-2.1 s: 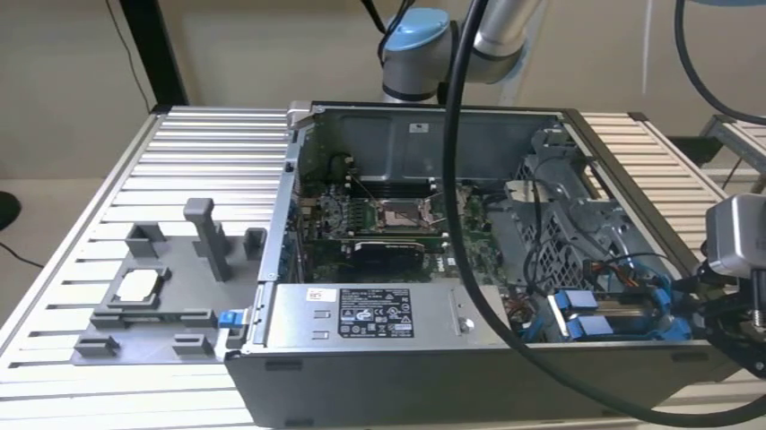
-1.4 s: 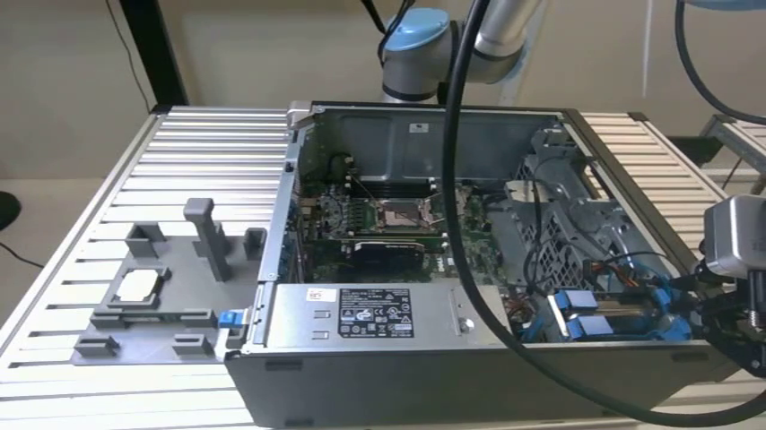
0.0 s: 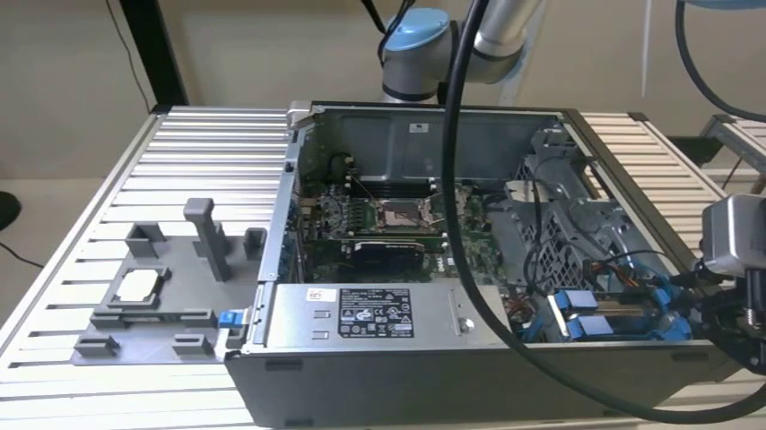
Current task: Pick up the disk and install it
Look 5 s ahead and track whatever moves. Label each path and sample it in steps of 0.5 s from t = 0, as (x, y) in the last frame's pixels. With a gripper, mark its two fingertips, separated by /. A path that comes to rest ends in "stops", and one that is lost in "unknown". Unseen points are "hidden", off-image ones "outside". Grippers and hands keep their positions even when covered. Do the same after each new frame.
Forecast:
robot gripper: (670, 281)/(670, 305) (670, 279)/(670, 304) (670, 281)/(670, 302) (669, 284)/(670, 299) (667, 284)/(669, 298) (664, 283)/(667, 297) (656, 283)/(660, 295) (645, 283)/(649, 295) (631, 289)/(636, 300) (624, 292)/(629, 303) (621, 294)/(626, 306)

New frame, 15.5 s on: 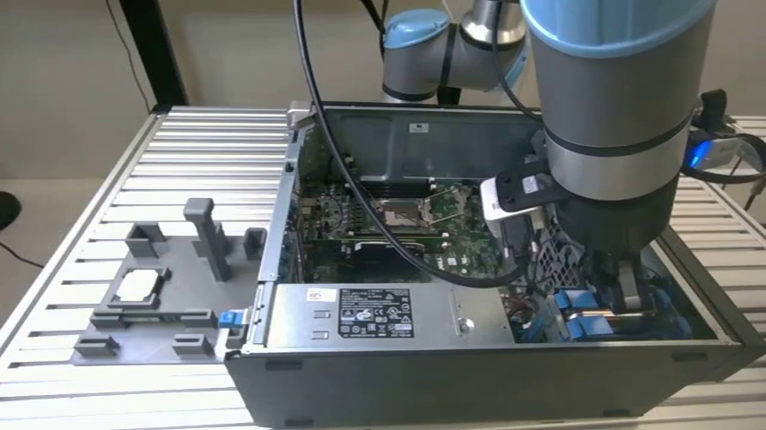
robot gripper: (612, 294)/(620, 308) (610, 294)/(618, 309) (608, 295)/(617, 309) (610, 293)/(618, 308) (612, 291)/(620, 305) (614, 289)/(623, 303) (616, 287)/(625, 301) (621, 280)/(630, 294) (626, 272)/(635, 287) (631, 265)/(640, 279) (624, 266)/(633, 283)

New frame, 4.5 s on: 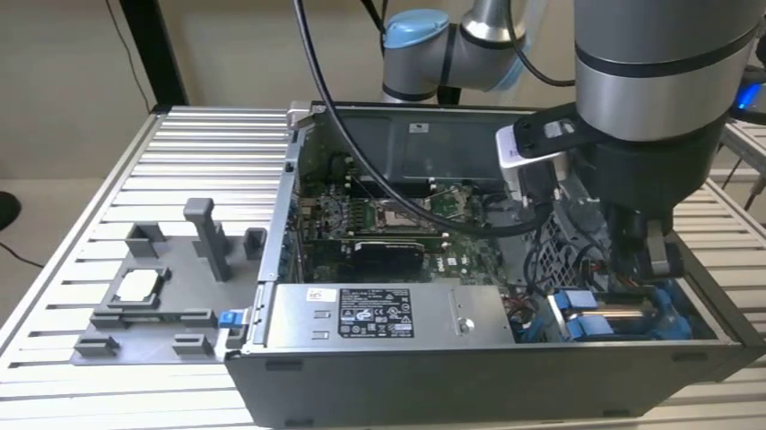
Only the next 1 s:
robot gripper: (631, 265)/(640, 279) (624, 266)/(633, 283) (618, 267)/(626, 286)

